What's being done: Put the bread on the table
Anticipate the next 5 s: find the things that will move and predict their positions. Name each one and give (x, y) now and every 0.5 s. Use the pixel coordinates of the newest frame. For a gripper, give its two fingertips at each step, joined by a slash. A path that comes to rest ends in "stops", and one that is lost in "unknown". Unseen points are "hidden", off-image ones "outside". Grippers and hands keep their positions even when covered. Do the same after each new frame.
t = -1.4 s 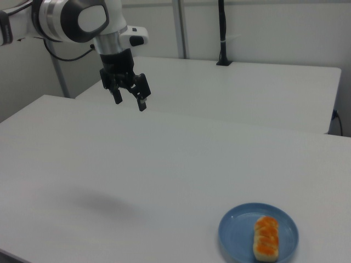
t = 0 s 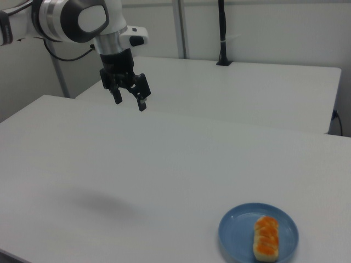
golden bread roll: (266, 239) (266, 239) (266, 239) (266, 239) (266, 239) (266, 239) (266, 239) (266, 239) (262, 231) (256, 219) (250, 207)
gripper: (142, 109)/(120, 103) (142, 109)/(120, 103) (142, 109)/(120, 103) (144, 110)/(122, 103) (185, 124)/(154, 123) (242, 173)/(207, 173) (271, 220)/(236, 217) (282, 233)/(247, 229) (277, 241)/(255, 237) (270, 231)/(255, 228) (251, 202)/(237, 199)

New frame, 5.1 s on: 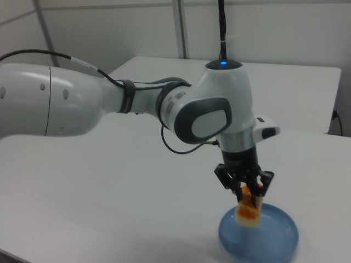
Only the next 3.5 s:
golden bread roll: (250, 205) (244, 190) (209, 173) (194, 169) (191, 174) (189, 177) stops
gripper: (255, 204)/(241, 202) (250, 190)/(239, 186) (211, 168)/(201, 165) (194, 172)/(185, 171) (200, 177)/(180, 173) (194, 164)/(174, 153) (176, 126)/(156, 115) (148, 107)/(126, 98)

